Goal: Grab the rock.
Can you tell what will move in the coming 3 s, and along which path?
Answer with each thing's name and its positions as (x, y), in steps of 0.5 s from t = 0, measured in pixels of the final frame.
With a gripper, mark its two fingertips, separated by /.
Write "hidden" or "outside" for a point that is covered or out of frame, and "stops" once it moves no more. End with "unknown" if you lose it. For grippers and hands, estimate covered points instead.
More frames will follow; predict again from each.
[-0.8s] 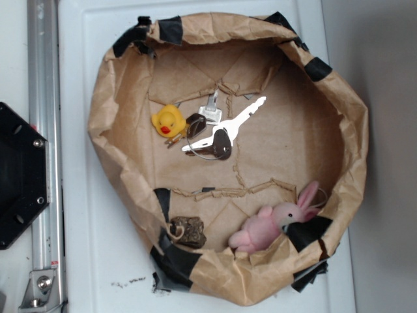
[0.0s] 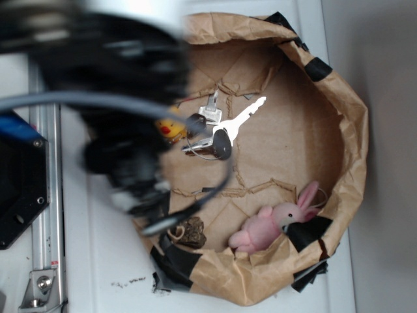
brown rock: (188, 231) (188, 231) (186, 233) (189, 237) (178, 217) hidden hidden
robot's right gripper: (96, 106)/(129, 192) (170, 164)/(217, 213) (164, 211)/(205, 254) (178, 233)/(206, 265) (183, 199)/(204, 238) (225, 121)/(239, 176) (236, 123)/(243, 183)

